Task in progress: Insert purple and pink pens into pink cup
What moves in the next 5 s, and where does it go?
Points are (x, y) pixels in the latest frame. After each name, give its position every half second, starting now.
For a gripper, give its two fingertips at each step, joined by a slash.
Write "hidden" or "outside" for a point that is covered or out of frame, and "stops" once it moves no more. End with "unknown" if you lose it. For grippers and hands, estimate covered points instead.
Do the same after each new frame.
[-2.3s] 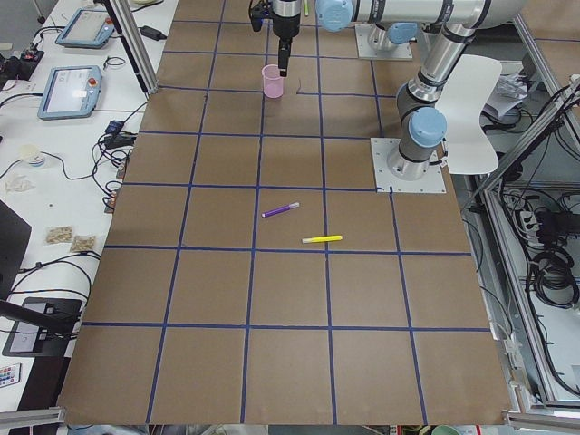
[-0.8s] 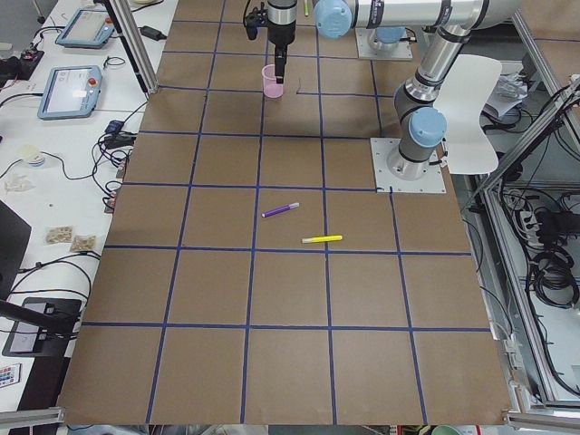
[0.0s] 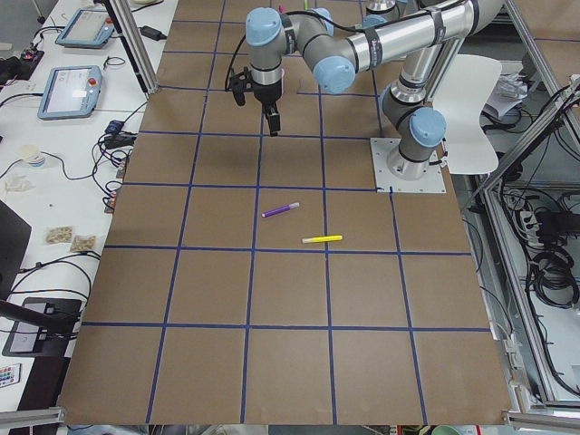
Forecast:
purple pen: (280, 209) (280, 209) (280, 209) (280, 209) (280, 209) (280, 209) (280, 208) (280, 207) (272, 199) (259, 184) (257, 179)
pink pen: (283, 13) (283, 13) (283, 13) (283, 13) (283, 13) (283, 13) (283, 13) (282, 13) (279, 9) (275, 2) (271, 2)
left gripper: (274, 136)/(275, 128) (272, 167)/(271, 158) (270, 198)/(268, 189) (271, 217)/(267, 206) (272, 221)/(267, 210) (271, 220)/(266, 211) (270, 218)/(266, 211) (269, 216)/(266, 211) (262, 207)/(260, 202) (248, 191)/(247, 186) (245, 185)/(245, 180)

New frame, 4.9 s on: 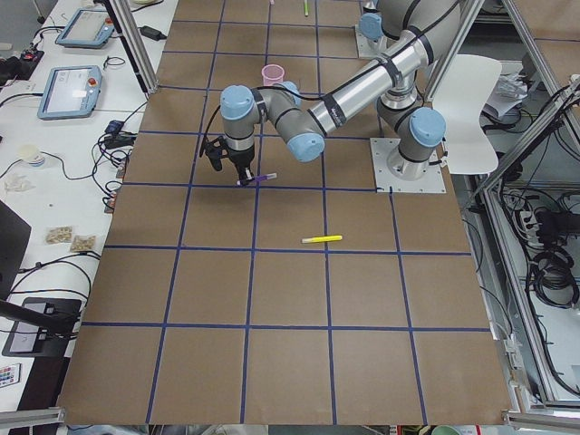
purple pen: (256, 179) (257, 179) (258, 179) (258, 178) (256, 176) (255, 174) (251, 165) (239, 134) (240, 100) (247, 78) (258, 68)
pink pen: (271, 0) (274, 14) (277, 27) (278, 40) (276, 53) (273, 66) (271, 76) hidden (273, 78) stops
left gripper: (245, 185)/(245, 180) (245, 185)/(245, 180) (245, 184)/(245, 180) (245, 183)/(245, 179) (244, 182)/(244, 177) (242, 180)/(242, 175) (238, 170)/(238, 166) (227, 137)/(228, 132) (229, 101)/(230, 97) (237, 78)/(238, 73) (248, 67)/(249, 62)
right gripper: outside outside outside (275, 28)/(281, 29) (271, 37)/(280, 37) (267, 45)/(278, 46) (262, 45)/(277, 47) (255, 19)/(276, 25) outside outside outside

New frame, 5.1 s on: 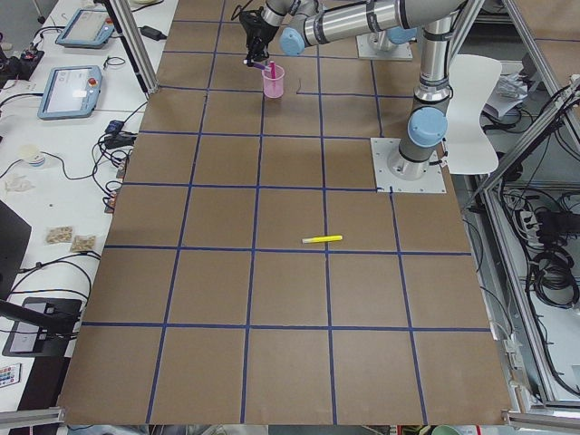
purple pen: (259, 66) (263, 67) (267, 67) (269, 71) (270, 73) stops
left gripper: (249, 65)/(251, 61) (254, 66)/(256, 61) (258, 66)/(260, 62) (261, 69)/(261, 63) (261, 69)/(259, 60) (260, 69)/(256, 55) (258, 72)/(253, 58) (254, 78)/(253, 68) (255, 83)/(255, 75) (264, 84)/(264, 76) (270, 84)/(270, 76)

